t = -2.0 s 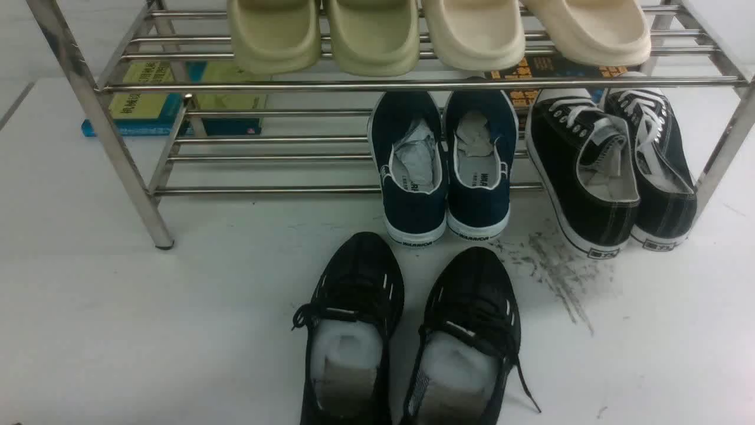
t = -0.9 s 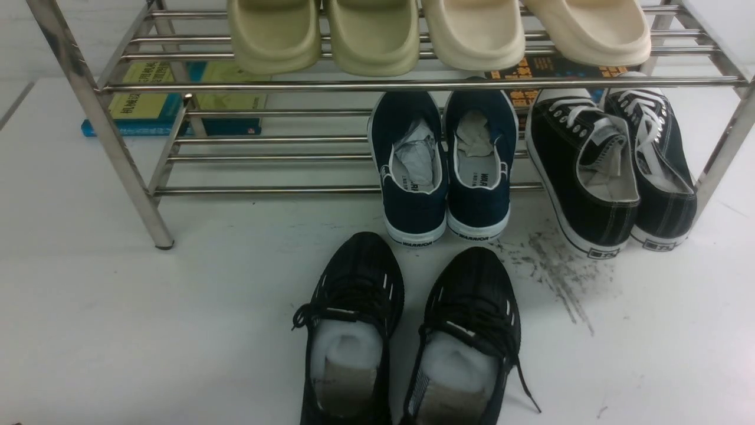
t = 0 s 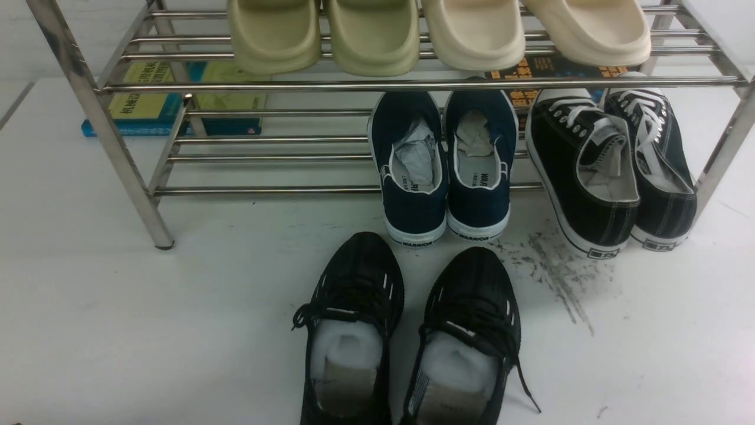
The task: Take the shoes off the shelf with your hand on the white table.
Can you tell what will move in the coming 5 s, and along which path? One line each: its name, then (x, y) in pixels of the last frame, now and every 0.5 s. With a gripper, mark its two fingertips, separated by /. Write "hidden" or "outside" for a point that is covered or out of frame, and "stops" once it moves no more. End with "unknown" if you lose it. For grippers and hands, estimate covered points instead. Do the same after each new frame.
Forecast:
black canvas sneaker with white laces: (582, 165) (582, 165) (582, 165) (582, 165) (582, 165) (582, 165) (582, 165) (582, 168) (613, 166) (642, 169) (674, 247)
robot's right gripper: outside outside outside (708, 272)/(710, 271) (610, 202)/(614, 200) (568, 184)/(595, 173) (567, 184)/(598, 173) (566, 200)/(579, 196) (601, 185)/(602, 184) (621, 179)/(622, 179) (651, 236)/(653, 236)

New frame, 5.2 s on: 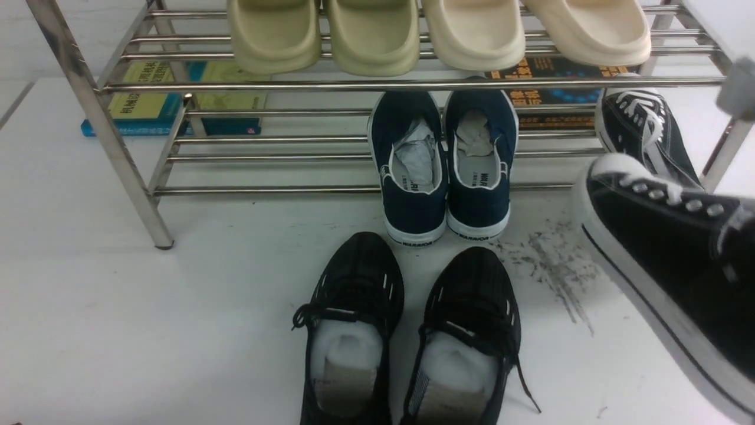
black canvas sneaker with white laces: (687, 279) (656, 375) (616, 365) (583, 353) (557, 338) (556, 336) (556, 336) (556, 336) (568, 337) (592, 335) (576, 338)
robot's right gripper: (694, 300)/(696, 300) (655, 416)/(657, 416) (590, 385)/(593, 385) (548, 353)/(551, 352) (530, 386)/(536, 385) (503, 377)/(553, 365) (542, 353)/(589, 335) (531, 394)/(568, 385) (561, 387)/(563, 386) (608, 376)/(610, 375) (535, 400)/(539, 399)

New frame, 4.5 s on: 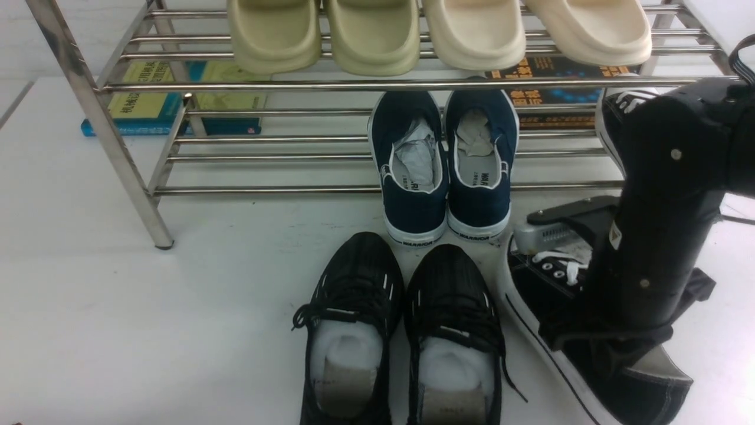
black canvas sneaker with white laces: (593, 335) (575, 339) (557, 342) stops
black canvas sneaker with white laces: (651, 161) (651, 161) (651, 161) (651, 161) (651, 161) (653, 165) (651, 162) (654, 164) (679, 180) (711, 253) (685, 290)
robot's right gripper: (607, 372)/(609, 371) (532, 403)/(536, 401) outside/(545, 412) (520, 336)/(574, 302) (654, 233)/(713, 225) (638, 187)/(686, 178) (620, 184)/(664, 171) (625, 192)/(660, 180) (671, 205)/(672, 205) (742, 285)/(744, 284) (678, 357)/(680, 356)

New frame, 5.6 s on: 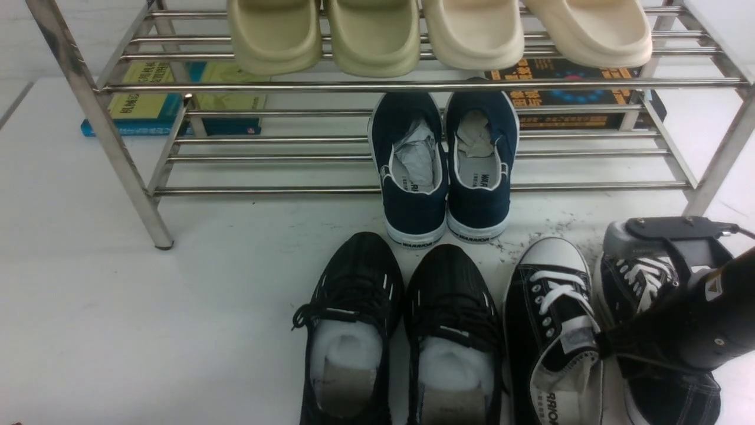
robot's right gripper: (625, 366)/(627, 366) (602, 376)/(622, 375) (634, 351)/(673, 334) outside outside outside outside outside outside outside outside

